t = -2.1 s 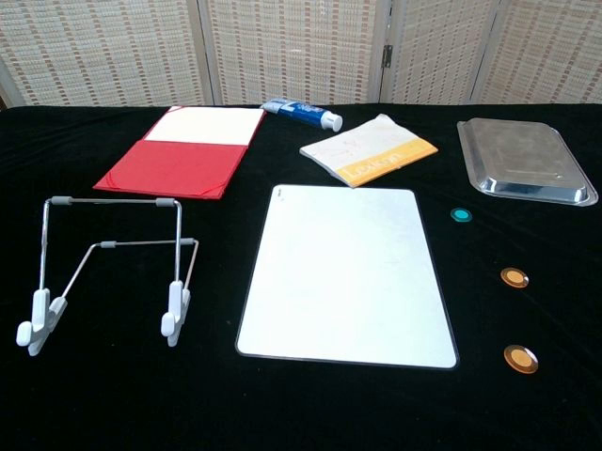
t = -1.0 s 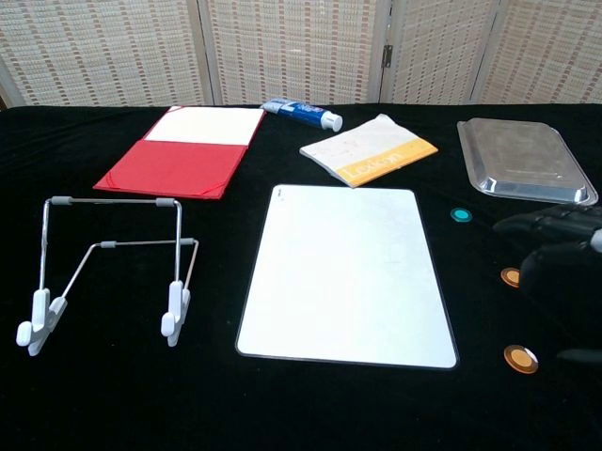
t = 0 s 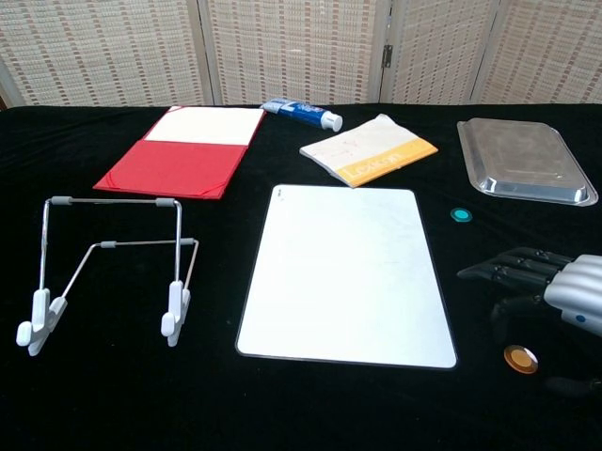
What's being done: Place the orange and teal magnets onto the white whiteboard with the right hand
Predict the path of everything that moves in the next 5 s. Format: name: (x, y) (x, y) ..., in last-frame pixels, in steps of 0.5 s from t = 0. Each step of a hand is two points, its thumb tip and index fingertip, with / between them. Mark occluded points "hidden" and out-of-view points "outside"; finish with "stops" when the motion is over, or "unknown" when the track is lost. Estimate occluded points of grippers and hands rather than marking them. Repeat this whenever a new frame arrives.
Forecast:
orange round magnet: (521, 359) (521, 359) (517, 354) (430, 307) (350, 301) (334, 313) stops
orange round magnet: hidden hidden hidden (515, 277) (515, 277) (515, 277) (515, 277) (515, 277) (515, 280) (458, 265) (391, 302)
right robot hand: (549, 383)/(499, 341) (539, 373)/(501, 345) (533, 369)/(500, 341) (443, 321)/(414, 294) (375, 296)/(336, 259) (424, 287)/(375, 240) (542, 294)/(507, 258) (530, 290)/(500, 260) (530, 290)/(506, 267) (471, 278)/(444, 256) (405, 314)/(379, 290)

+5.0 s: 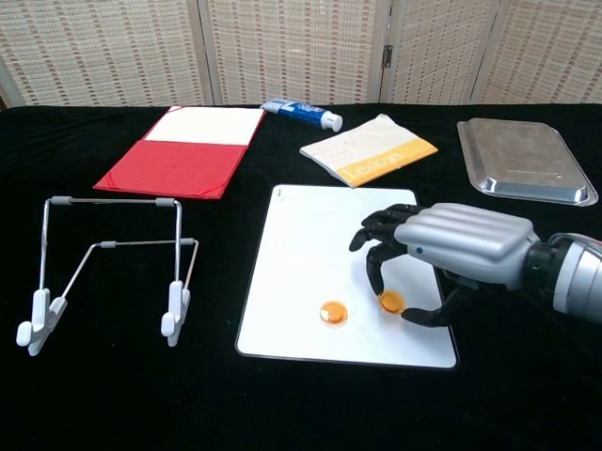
orange round magnet: (391, 302) (379, 309) stops
teal round magnet: hidden hidden hidden hidden hidden hidden hidden (463, 241) (377, 234) (339, 248) (335, 252)
right robot hand: (405, 314)/(379, 290) (408, 302)/(354, 248) (528, 308)/(488, 272) outside outside outside outside (473, 253)/(448, 232) (387, 246)/(366, 227) (358, 238)/(320, 190) (453, 213)/(426, 185)

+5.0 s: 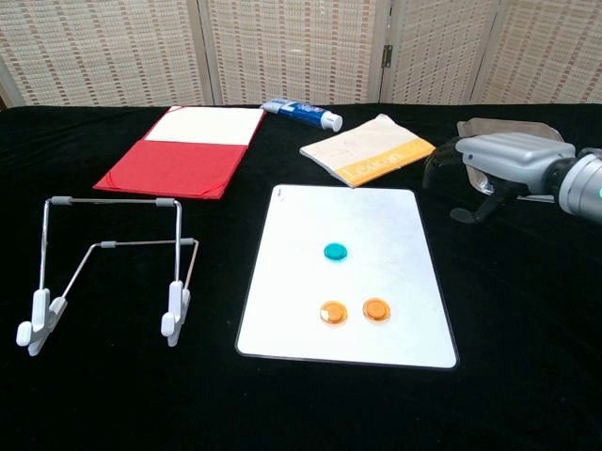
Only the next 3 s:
teal round magnet: hidden (461, 215) (460, 214) (457, 210) (428, 215) (381, 233) (365, 243)
right robot hand: (453, 213)/(426, 185) (473, 223)/(450, 199) (469, 224)/(451, 206) (464, 220)/(447, 203) (434, 226)/(416, 210) (389, 245)/(364, 221) (374, 253)/(337, 215)

